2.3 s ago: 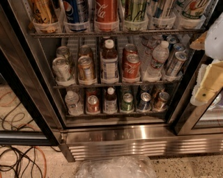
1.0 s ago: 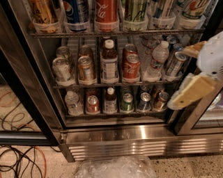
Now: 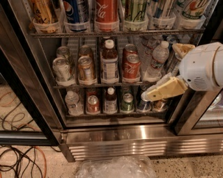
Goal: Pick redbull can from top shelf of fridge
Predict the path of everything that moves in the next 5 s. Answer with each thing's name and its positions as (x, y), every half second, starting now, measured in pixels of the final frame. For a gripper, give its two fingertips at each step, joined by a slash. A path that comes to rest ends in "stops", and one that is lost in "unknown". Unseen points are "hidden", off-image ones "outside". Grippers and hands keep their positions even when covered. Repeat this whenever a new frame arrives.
robot gripper: (143, 97)/(173, 46) (142, 94)/(175, 46) (134, 99)/(174, 54) (133, 95)/(180, 56) (132, 93)/(181, 55) (133, 86)/(185, 52) (154, 71)/(215, 50) (154, 69)/(214, 50) (151, 69)/(211, 50) (148, 68)/(207, 50) (141, 64)/(200, 50)

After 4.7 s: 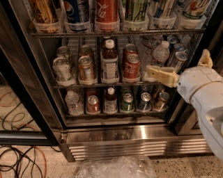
robot gripper: (146, 68)/(206, 50) (136, 64)/(196, 50) (122, 64)/(183, 48) (123, 64)/(183, 47) (125, 63)/(184, 44) (131, 60)/(187, 36) (137, 55)/(193, 29) (144, 51)/(201, 24) (148, 44)/(205, 15) (144, 38)/(202, 12) (140, 32)/(198, 9)

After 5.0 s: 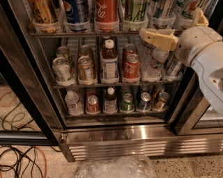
robot gripper: (140, 32)/(198, 9) (141, 33)/(199, 10) (142, 35)/(200, 12) (152, 26)/(185, 14) (151, 26)/(185, 13) (152, 26)/(184, 13) (151, 25)/(182, 14) (155, 22)/(186, 11) (153, 19)/(185, 7) (152, 16)/(183, 4) (152, 13)/(181, 2)

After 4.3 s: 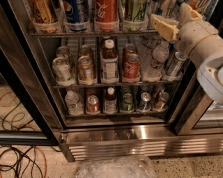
silver and blue Red Bull can: (164, 10) (164, 10) (164, 10) (164, 10) (164, 10) (164, 9) (164, 9) (164, 9) (164, 9) (164, 6) (165, 4)
robot gripper: (152, 17)/(183, 5) (152, 14)/(182, 3) (153, 11)/(180, 1) (153, 8)/(179, 0) (152, 8)/(178, 0) (155, 6)/(176, 0) (156, 5)/(175, 0) (155, 5)/(175, 0) (155, 5)/(174, 0) (155, 3)/(174, 0) (156, 2)/(175, 0)

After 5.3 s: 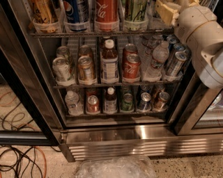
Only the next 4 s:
silver and blue Red Bull can: (166, 3) (166, 3) (163, 5) (161, 7) (162, 11) (160, 16) (158, 21) (153, 30) (143, 47)
robot gripper: (157, 1)/(177, 0) (156, 0)/(177, 0) (153, 2)/(174, 0) (149, 4)/(170, 0) (149, 7)/(171, 2) (145, 17)/(167, 11) (142, 25)/(165, 17) (137, 34)/(161, 26) (128, 50)/(151, 41)

